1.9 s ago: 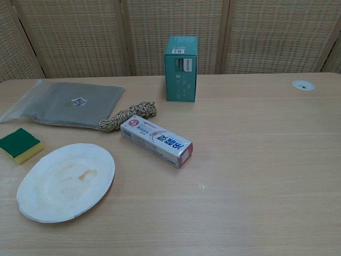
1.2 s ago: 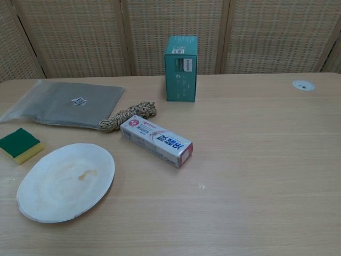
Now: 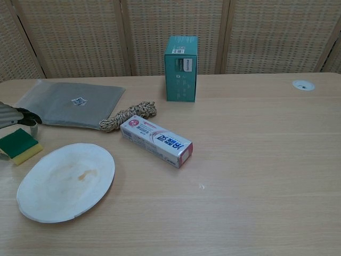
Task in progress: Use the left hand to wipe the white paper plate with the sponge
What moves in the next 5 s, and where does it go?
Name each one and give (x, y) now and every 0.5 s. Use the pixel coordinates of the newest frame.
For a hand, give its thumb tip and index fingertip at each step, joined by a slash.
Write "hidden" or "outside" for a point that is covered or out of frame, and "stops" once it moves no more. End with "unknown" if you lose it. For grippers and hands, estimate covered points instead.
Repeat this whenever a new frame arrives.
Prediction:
green and yellow sponge: (19, 147) (22, 135) (60, 139) (78, 163) (77, 167) (83, 147) (80, 160) (87, 149) (87, 162) (91, 155) (89, 160)
white paper plate: (66, 182) (66, 182) (66, 182) (66, 182) (64, 183) (68, 180) (68, 180) (69, 179) (70, 180) (72, 179) (73, 179)
left robot hand: (7, 158)/(34, 134) (11, 146)/(36, 125) (45, 148)/(75, 129) (64, 169)/(96, 158) (63, 173)/(96, 163) (68, 151)/(100, 142) (67, 163)/(100, 157) (72, 153)/(104, 145) (73, 166)/(106, 159) (77, 161)/(109, 150) (75, 166)/(106, 155)

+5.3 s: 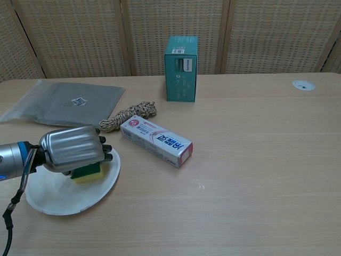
green and yellow sponge: (86, 166) (88, 157) (86, 167) (87, 152) (90, 155) (93, 159) (95, 164) (96, 156) (95, 155) (92, 145) (60, 130)
white paper plate: (73, 179) (75, 178) (75, 178) (76, 176) (76, 177) (77, 178) stops
left robot hand: (72, 172)/(104, 161) (74, 164)/(105, 149) (74, 172)/(104, 159) (74, 156)/(105, 145) (76, 159)/(108, 150) (79, 163)/(112, 153) (81, 168)/(114, 158) (82, 160)/(114, 151) (82, 159)/(113, 150) (80, 150)/(110, 138) (50, 138)/(76, 120)

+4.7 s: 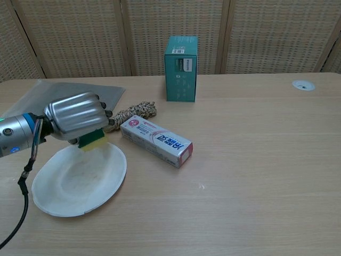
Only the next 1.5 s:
green and yellow sponge: (91, 135) (40, 126) (32, 142) (32, 142)
left robot hand: (78, 140)/(108, 127) (30, 137)/(55, 116) (20, 147)/(50, 105) outside

